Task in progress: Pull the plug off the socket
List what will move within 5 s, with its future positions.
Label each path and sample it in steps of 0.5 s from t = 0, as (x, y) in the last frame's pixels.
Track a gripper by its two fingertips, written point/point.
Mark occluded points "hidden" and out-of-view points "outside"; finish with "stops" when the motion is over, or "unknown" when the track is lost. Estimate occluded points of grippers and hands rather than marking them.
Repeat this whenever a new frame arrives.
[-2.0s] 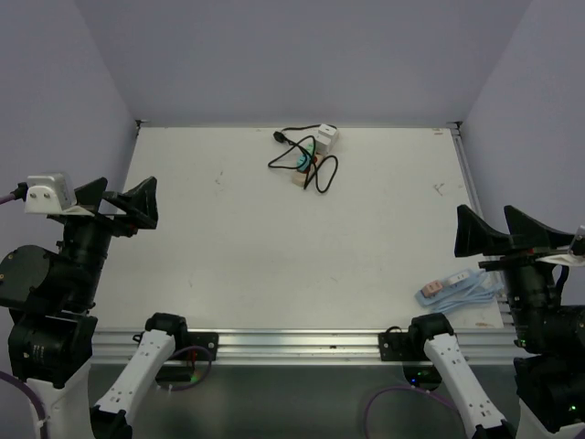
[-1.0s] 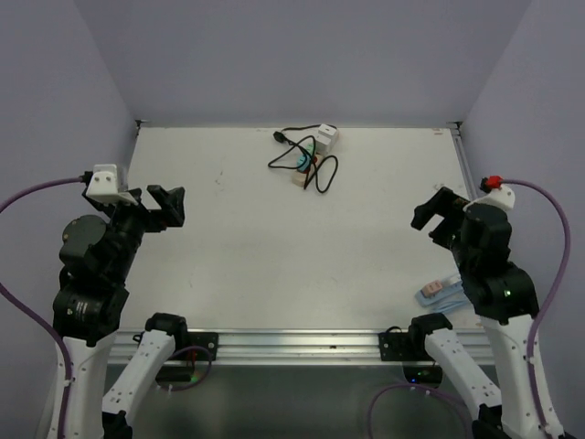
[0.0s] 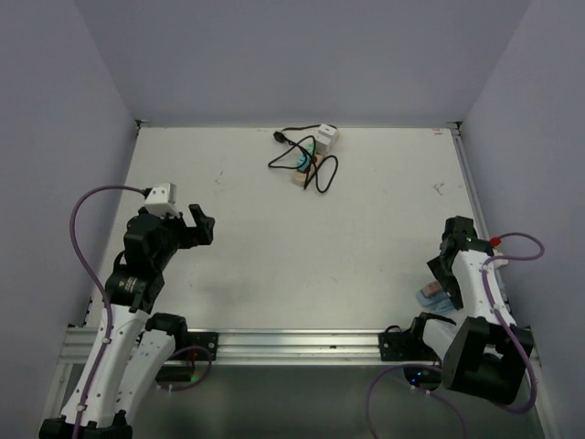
light blue power strip: (449, 288) (448, 286) (435, 274) (355, 256) (285, 275) (281, 277) stops
pink charger plug: (432, 289) (431, 287) (421, 281) (360, 270) (302, 286) (297, 289) (297, 288) hidden hidden hidden hidden
robot's left gripper: (181, 220)/(213, 219) (183, 220)/(214, 218) (183, 220)/(215, 218) (183, 220)/(215, 218) (184, 220)/(215, 219) (184, 220)/(215, 219) (186, 223)/(216, 220) (207, 235)/(234, 225) (236, 250)/(263, 239) (249, 258)/(274, 245) (260, 266)/(284, 251)
robot's right gripper: (439, 279)/(458, 306) (433, 282)/(449, 306) (422, 275)/(438, 291) (343, 260)/(362, 260) (283, 286)/(299, 272) (278, 287)/(301, 266) (283, 283)/(306, 261) (288, 297)/(309, 275) (286, 294)/(305, 275) (290, 294)/(304, 279) (290, 293)/(304, 279)

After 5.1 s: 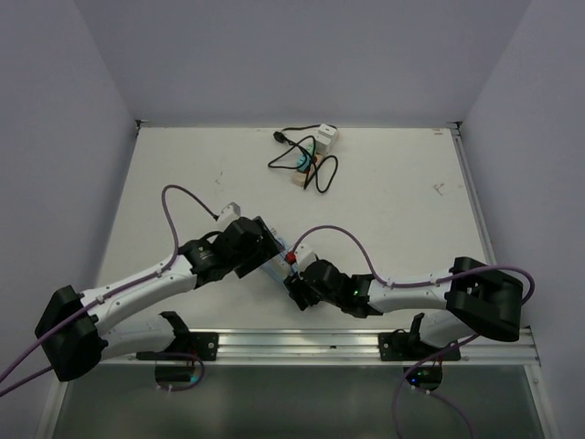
light blue power strip: (281, 276) (278, 276) (279, 273) (277, 272) (274, 273) (269, 276) (266, 278) (267, 277) (266, 276) (261, 275) (256, 276)
flat white plug adapter: (281, 265) (282, 263) (285, 259) (283, 257) (281, 259) (277, 263) (275, 265) (276, 264) (278, 263) (287, 257) (317, 246)
robot's left gripper: (259, 263)/(282, 248) (243, 268)/(265, 252) (246, 265)/(264, 248) (260, 260)/(273, 247) (264, 256)/(269, 250) (258, 257)/(264, 253) (259, 256)/(266, 254) (261, 252)/(268, 249) (260, 250)/(266, 248) (250, 252)/(257, 250) (244, 256)/(252, 254)
robot's right gripper: (291, 293)/(304, 279) (284, 292)/(300, 283) (283, 288)/(298, 284) (281, 286)/(294, 283) (280, 286)/(293, 283) (280, 283)/(302, 277) (274, 265)/(294, 260) (274, 271)/(286, 268) (272, 269)/(275, 268) (281, 261)/(284, 261) (322, 233)/(326, 234)

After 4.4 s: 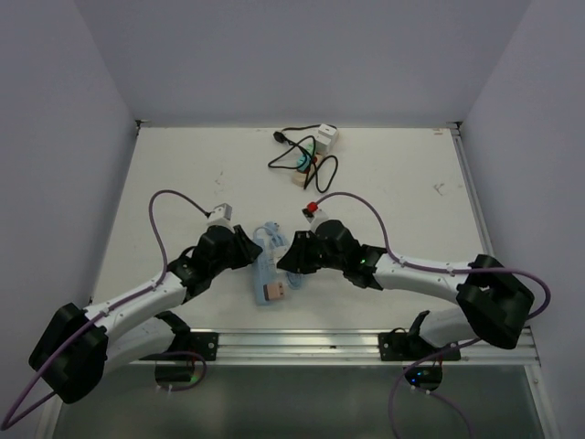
light blue power strip: (261, 274) (257, 276) (253, 278) (250, 279) (251, 279) (254, 279) (258, 278) (258, 277) (262, 275) (269, 271) (269, 270)
flat white plug adapter: (283, 259) (313, 248) (343, 237) (359, 230) stops
pink charger plug: (274, 291) (269, 293) (265, 295) (262, 296) (263, 296) (266, 296) (270, 294) (270, 293) (274, 290) (284, 285) (291, 280)
robot's right gripper: (279, 264)/(282, 263) (311, 239)/(315, 239) (355, 230)/(358, 232) (351, 220)/(363, 231) (360, 222)/(379, 234) (309, 262)/(326, 262) (268, 292)/(286, 289) (267, 293)/(272, 292) (272, 288)/(278, 287) (283, 281)/(289, 280) (290, 275)/(295, 274)

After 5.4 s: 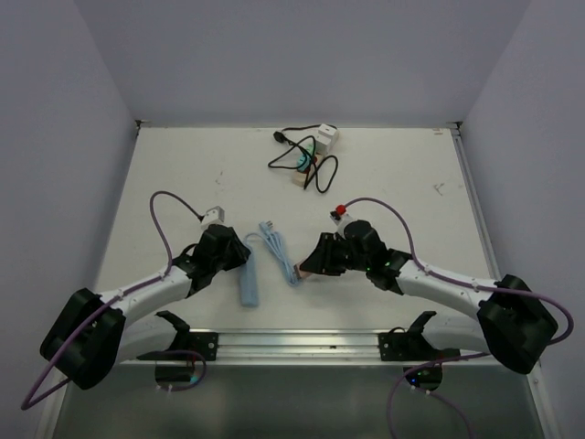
light blue power strip: (249, 275) (246, 278) (244, 274) (236, 264) (209, 235) (184, 209) stops
pink charger plug: (303, 271) (361, 243) (373, 249) (382, 254) stops
robot's left gripper: (241, 253)/(248, 251) (238, 256)/(246, 253) (238, 256)/(245, 253) (226, 243)/(232, 239) (172, 208)/(176, 201) (163, 202)/(170, 186) (146, 189)/(166, 167) (176, 200)/(207, 194) (167, 206)/(199, 197) stops
robot's right gripper: (302, 266)/(308, 266) (360, 239)/(366, 243) (376, 245)/(383, 253) (374, 243)/(393, 260) (376, 241)/(397, 256) (374, 241)/(396, 254) (370, 233)/(393, 244) (334, 210)/(362, 214) (295, 177)/(322, 178) (293, 171)/(313, 171) (305, 176)/(305, 176)

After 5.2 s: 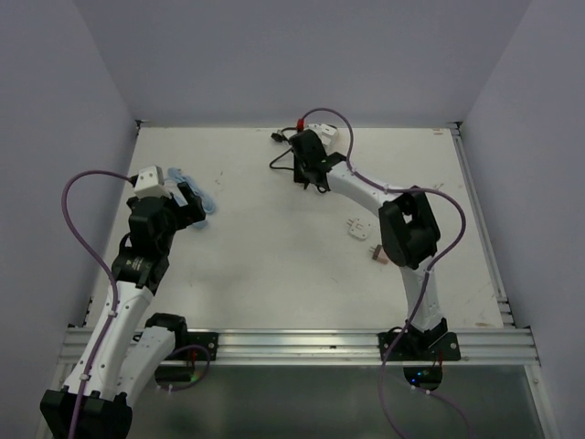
black power cord: (303, 158) (303, 158) (303, 158) (302, 158) (301, 159) (298, 168) (300, 179) (301, 180) (301, 180) (300, 180) (291, 189)
robot's right gripper: (302, 175)/(302, 175) (300, 163)/(311, 162) (301, 161)/(311, 162) (299, 159)/(304, 159) (297, 162)/(297, 162) (269, 194)/(269, 194) (278, 212)/(293, 204) (314, 164)/(330, 162) (308, 180)/(320, 177) (315, 176)/(316, 176) (294, 176)/(295, 176)

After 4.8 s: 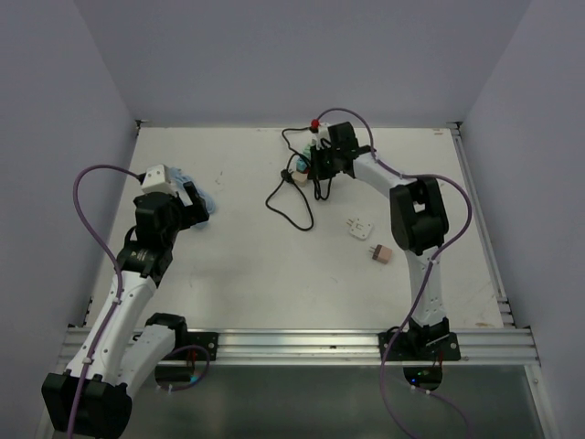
beige power strip with adapters: (312, 158) (312, 158) (312, 159) (312, 160) (312, 160) (312, 161) (319, 194) (306, 236) (309, 249) stops
black power cord: (298, 180) (280, 202) (274, 209) (272, 210) (272, 210) (272, 210) (269, 210) (262, 225) (263, 231) stops
robot's left gripper: (172, 209)/(203, 201) (172, 209)/(203, 200) (172, 208)/(203, 200) (172, 208)/(203, 200) (172, 208)/(203, 200) (173, 208)/(204, 200) (174, 208)/(205, 200) (193, 215)/(221, 207) (229, 246)/(249, 235) (256, 263)/(276, 253) (261, 271)/(282, 262)
robot's right gripper: (309, 177)/(310, 177) (277, 201)/(278, 201) (259, 234)/(278, 223) (296, 169)/(321, 170) (294, 175)/(316, 177) (301, 175)/(314, 177) (309, 210)/(323, 209) (305, 261)/(318, 258) (308, 274)/(319, 273) (305, 274)/(317, 272) (293, 273)/(315, 268)

